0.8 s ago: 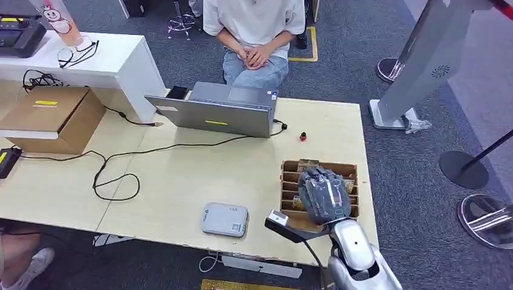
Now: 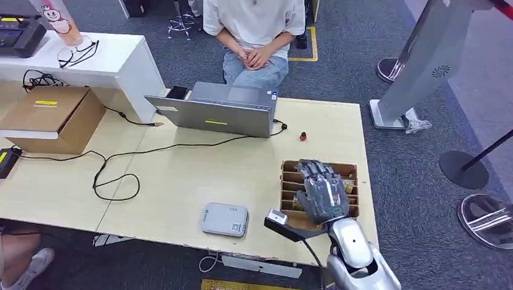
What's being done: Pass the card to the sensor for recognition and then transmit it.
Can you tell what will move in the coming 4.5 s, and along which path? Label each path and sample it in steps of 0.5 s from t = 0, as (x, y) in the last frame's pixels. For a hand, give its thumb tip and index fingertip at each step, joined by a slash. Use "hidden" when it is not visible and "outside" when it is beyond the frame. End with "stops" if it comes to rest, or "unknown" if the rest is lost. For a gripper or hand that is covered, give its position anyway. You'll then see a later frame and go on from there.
gold card: (308, 166) (308, 166) (308, 166) (308, 166) (308, 166) (308, 166) (307, 166) (303, 166) (301, 164) (298, 153)
robot hand: (298, 193)/(299, 166) (300, 191)/(301, 169) (302, 189)/(302, 173) (303, 186)/(304, 174) (304, 183)/(305, 174) (304, 180)/(305, 173) (305, 176)/(305, 170) (306, 173)/(306, 166) (308, 169)/(309, 162) (307, 160)/(307, 153)
human hand on the right: (250, 50)/(247, 62) (250, 51)/(247, 62) (249, 52)/(246, 62) (249, 52)/(246, 63) (249, 51)/(247, 62) (248, 49)/(248, 61) (248, 48)/(248, 59) (249, 42)/(251, 55) (271, 37)/(259, 55) (301, 54)/(281, 80)

